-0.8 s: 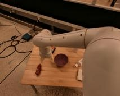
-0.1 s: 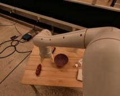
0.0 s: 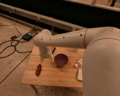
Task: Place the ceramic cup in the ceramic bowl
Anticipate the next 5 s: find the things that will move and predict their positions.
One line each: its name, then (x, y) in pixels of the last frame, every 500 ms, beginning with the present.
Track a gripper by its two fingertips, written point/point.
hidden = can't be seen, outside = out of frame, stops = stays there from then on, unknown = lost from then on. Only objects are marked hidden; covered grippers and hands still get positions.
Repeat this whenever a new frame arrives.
robot's right gripper: (42, 63)/(54, 62) (42, 63)/(54, 62) (42, 63)/(54, 62) (42, 63)/(54, 62) (42, 63)/(54, 62) (42, 63)/(54, 62) (44, 61)/(56, 60) (51, 55)/(62, 54) (58, 48)/(68, 47) (63, 44)/(72, 44) (67, 44)/(76, 43)

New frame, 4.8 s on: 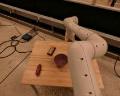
white ceramic cup: hidden hidden hidden (77, 46) (76, 45) (71, 46) (65, 50) (62, 53) (62, 56) (61, 58) (61, 58)
robot's right gripper: (65, 43)/(74, 43) (68, 45)/(77, 45) (69, 48)/(74, 48) (72, 46)/(72, 46) (70, 45)/(70, 45) (64, 48)/(64, 48) (60, 52)/(61, 52) (57, 56)/(58, 55) (56, 58)/(57, 58) (54, 61)/(60, 57) (52, 62)/(62, 56)

